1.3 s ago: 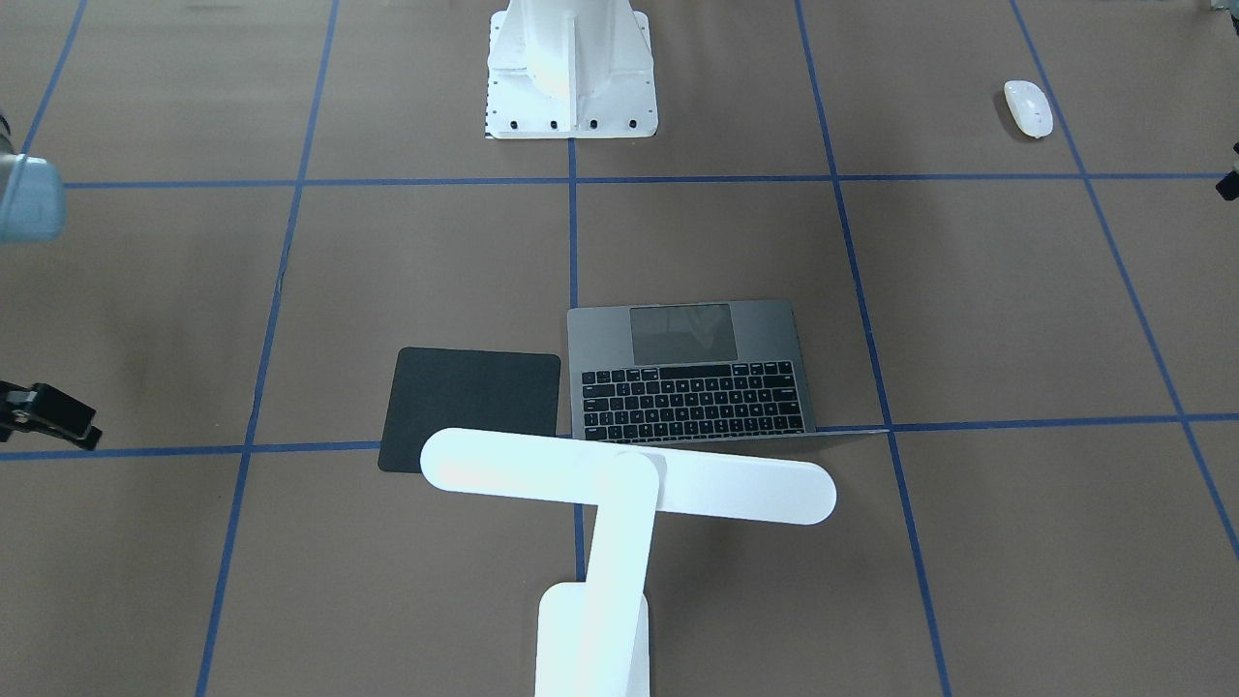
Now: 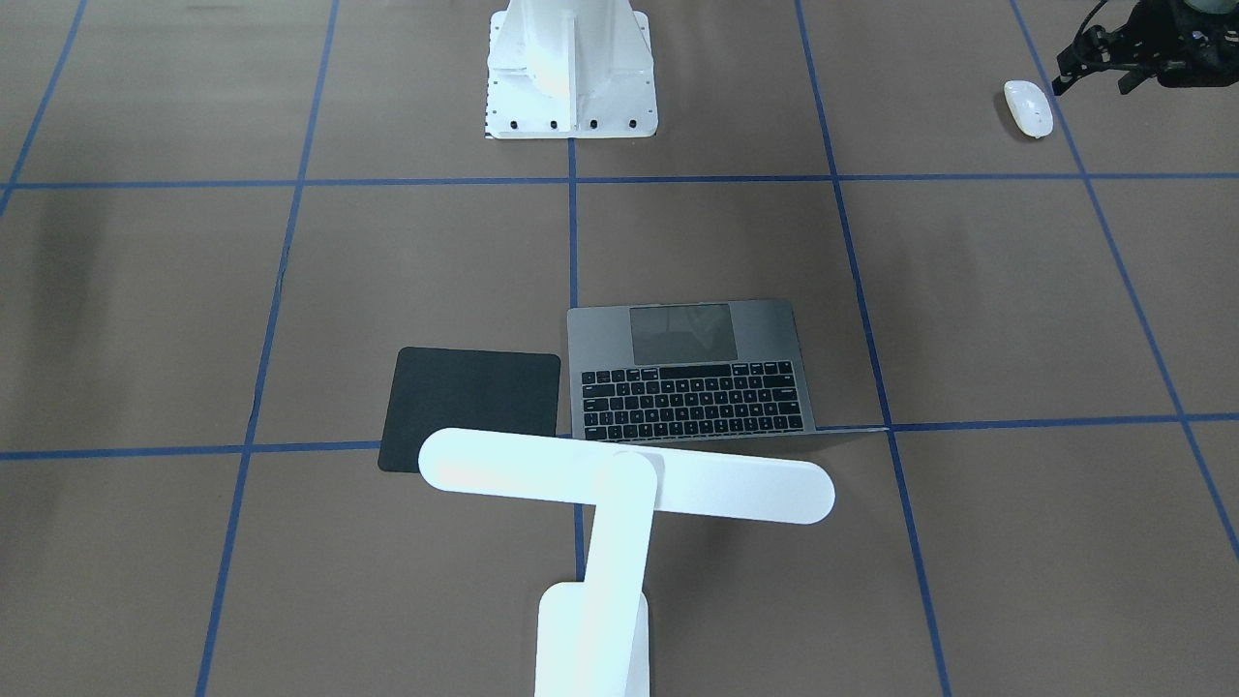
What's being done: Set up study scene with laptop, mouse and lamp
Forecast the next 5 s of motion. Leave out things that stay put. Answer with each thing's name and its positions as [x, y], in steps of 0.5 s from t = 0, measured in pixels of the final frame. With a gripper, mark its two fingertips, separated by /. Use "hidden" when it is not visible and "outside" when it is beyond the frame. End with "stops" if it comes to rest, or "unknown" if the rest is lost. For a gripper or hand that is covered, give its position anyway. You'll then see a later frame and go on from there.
robot's left gripper: [1122, 90]/[1059, 90] [1124, 82]/[1062, 85] [1132, 85]/[1072, 88] [1128, 89]/[1070, 92] [1119, 93]/[1062, 97] [1074, 101]/[1020, 104] [1069, 97]/[1013, 99] [1074, 95]/[1018, 98] [1071, 97]/[1017, 98] [1052, 93]/[998, 95] [1051, 94]/[1000, 96]

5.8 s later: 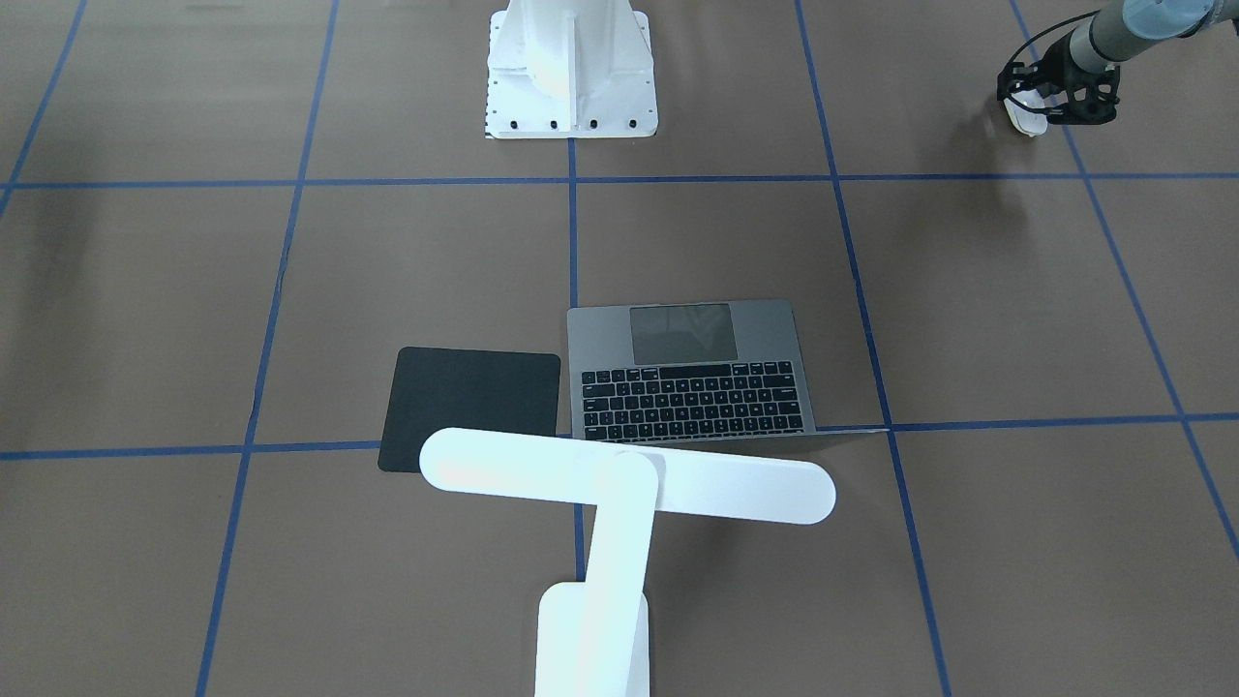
white computer mouse: [1026, 108] [993, 97] [958, 87] [887, 139] [782, 206] [673, 275] [571, 342] [535, 394] [512, 403] stops
robot's left gripper: [1032, 95]/[998, 93] [1005, 76]/[973, 71] [961, 77]/[930, 70] [891, 128]/[858, 122] [799, 177]/[761, 175] [684, 244]/[640, 246] [592, 325]/[544, 330] [552, 389]/[504, 394] [536, 389]/[488, 393] [538, 385]/[469, 390] [575, 372]/[499, 372]

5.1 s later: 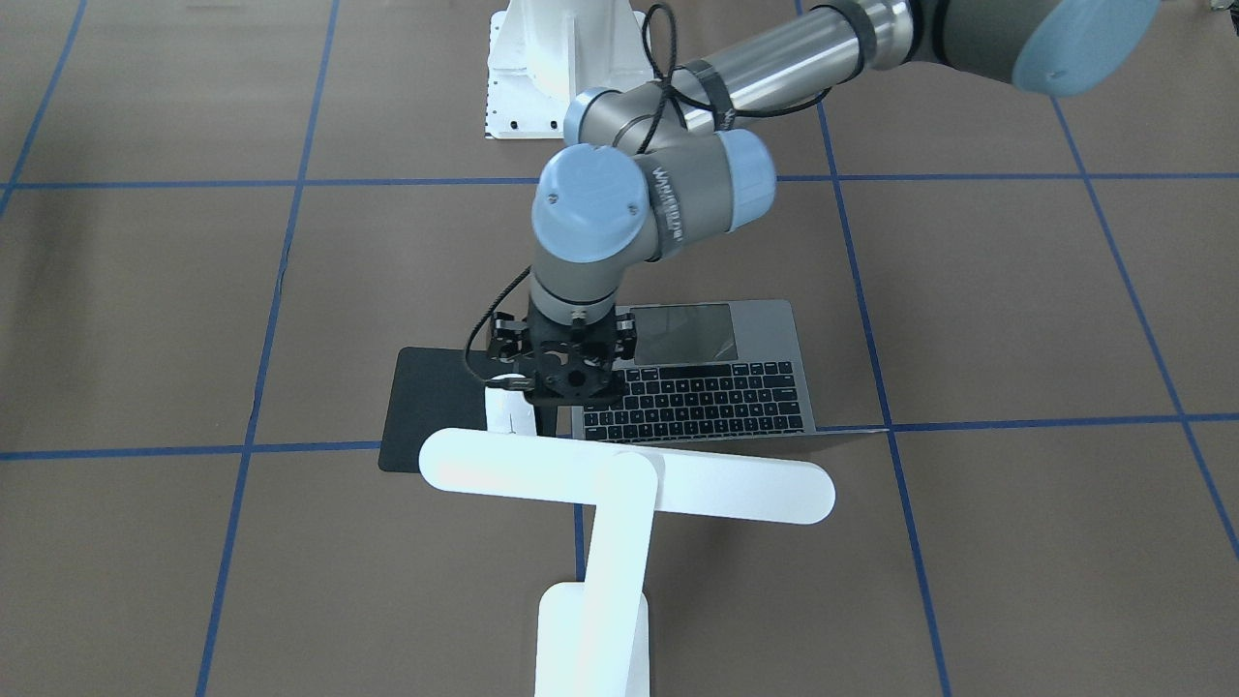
robot's left gripper: [589, 368]/[513, 368] [769, 341]/[691, 332] [1012, 321]/[929, 302] outside/[1153, 265] outside outside stops

